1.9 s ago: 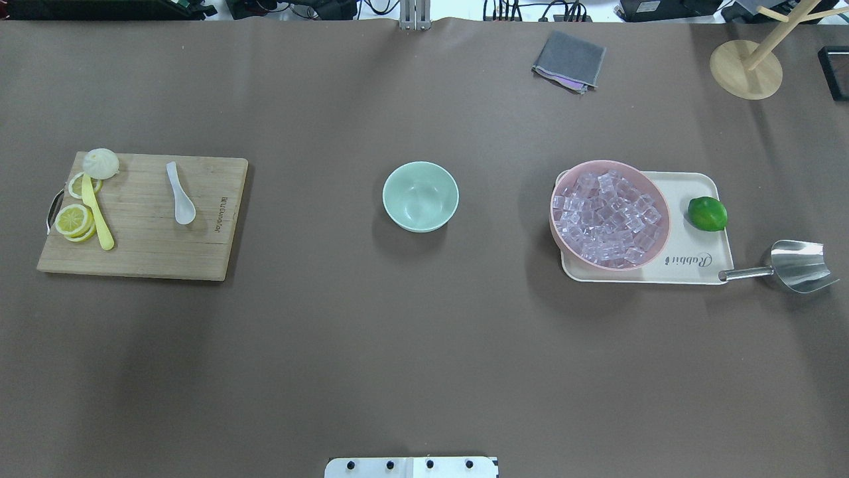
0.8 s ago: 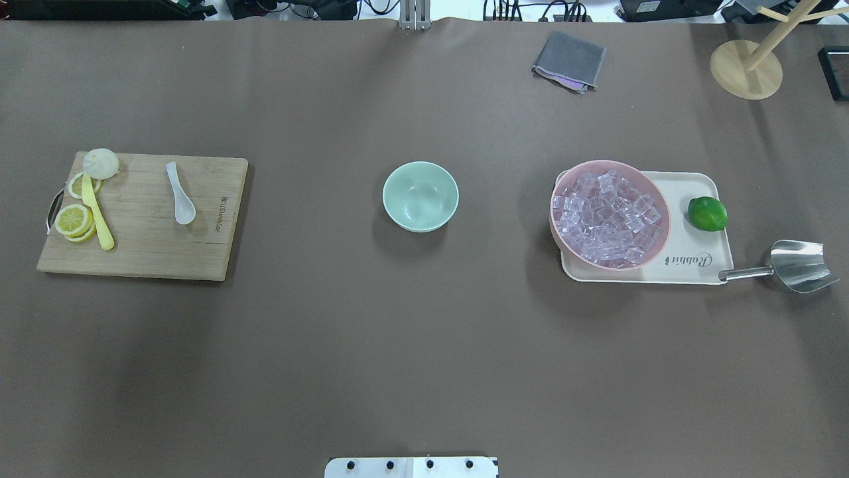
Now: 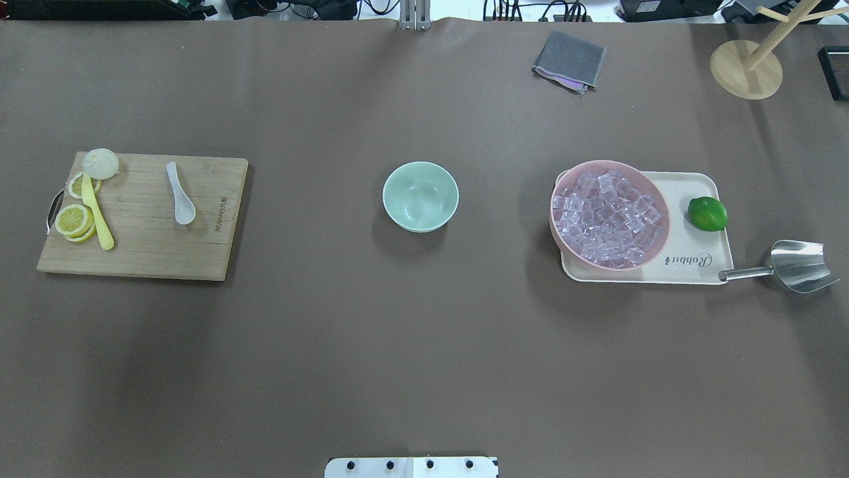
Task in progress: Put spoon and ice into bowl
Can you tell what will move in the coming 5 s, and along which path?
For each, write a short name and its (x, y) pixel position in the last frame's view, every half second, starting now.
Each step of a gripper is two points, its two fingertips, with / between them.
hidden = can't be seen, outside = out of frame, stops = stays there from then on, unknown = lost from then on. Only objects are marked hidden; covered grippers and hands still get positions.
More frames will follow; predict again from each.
robot's left gripper: outside outside outside outside (49, 113)/(104, 108) (129, 146)/(179, 138) (149, 162)/(194, 154) (156, 173)/(194, 166) (164, 182)/(191, 178) (168, 185)/(176, 184) (170, 162)/(178, 161)
robot's right gripper: outside outside outside outside outside outside outside outside outside outside (833, 173)/outside

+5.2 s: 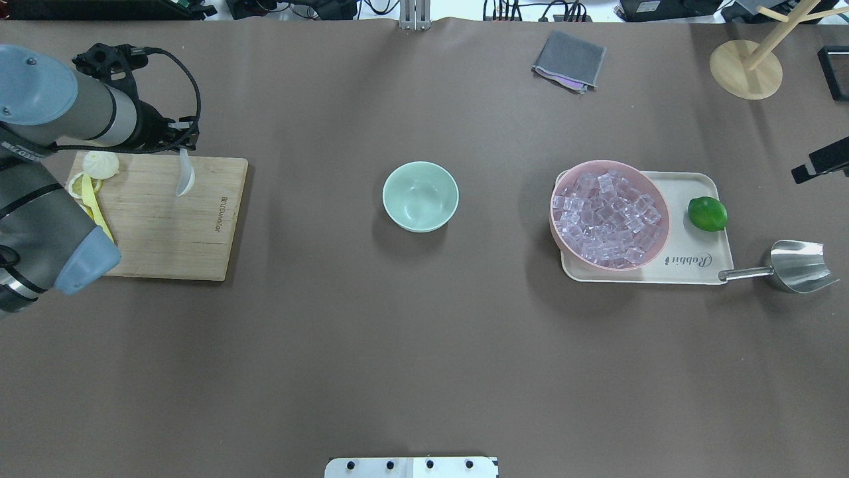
white ceramic spoon: (186, 170) (225, 153) (281, 162) (309, 168) (325, 173) (327, 174) (328, 176) stops
robot's left gripper: (184, 148)/(193, 146) (221, 128)/(230, 126) (275, 140)/(284, 137) (304, 145)/(312, 142) (319, 150)/(327, 147) (320, 152)/(329, 149) (322, 154)/(330, 151) stops
robot's right gripper: (798, 176)/(844, 169) (700, 169)/(750, 168) (624, 162)/(674, 160) (589, 164)/(637, 161) (582, 168)/(624, 166) (588, 179)/(624, 176) (593, 182)/(625, 179) (595, 180)/(623, 175) (593, 179)/(620, 174) stops

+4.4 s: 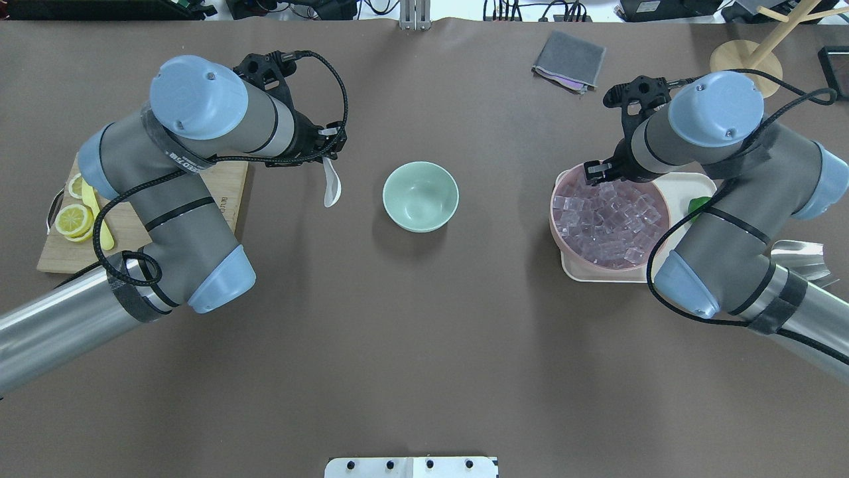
white ceramic spoon: (332, 179) (333, 179) (334, 178) (339, 176) (362, 170) (406, 159) (419, 165) (422, 175) (425, 186) stops
clear ice cube: (606, 183) (606, 183) (606, 183) (608, 181) (607, 171) (602, 154) (572, 152) (535, 155) (498, 157) hidden hidden
robot's left gripper: (325, 157)/(333, 154) (326, 156)/(335, 153) (327, 155)/(336, 152) (330, 154)/(339, 151) (360, 150)/(368, 147) (401, 135)/(410, 131) (412, 143)/(420, 139) (412, 149)/(436, 140) (308, 115)/(357, 106) (200, 78)/(250, 75) (181, 76)/(231, 73)
robot's right gripper: (594, 180)/(620, 175) (598, 179)/(617, 176) (597, 180)/(615, 177) (598, 177)/(610, 175) (604, 163)/(616, 161) (596, 145)/(609, 144) (577, 141)/(590, 140) (550, 144)/(564, 145) (496, 143)/(509, 144) (440, 169)/(453, 171) (416, 182)/(429, 183)

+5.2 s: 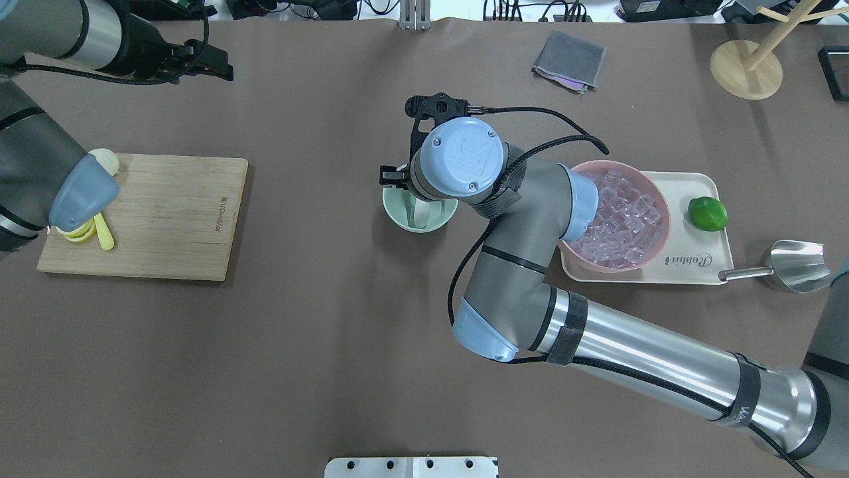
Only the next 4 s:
robot's left gripper: (181, 77)/(231, 75) (137, 61)/(188, 67) (48, 86)/(99, 95) outside outside outside outside outside outside
robot's right gripper: (403, 182)/(437, 183) (479, 179)/(535, 177) (696, 192)/(761, 174) (839, 213)/outside outside outside outside outside outside

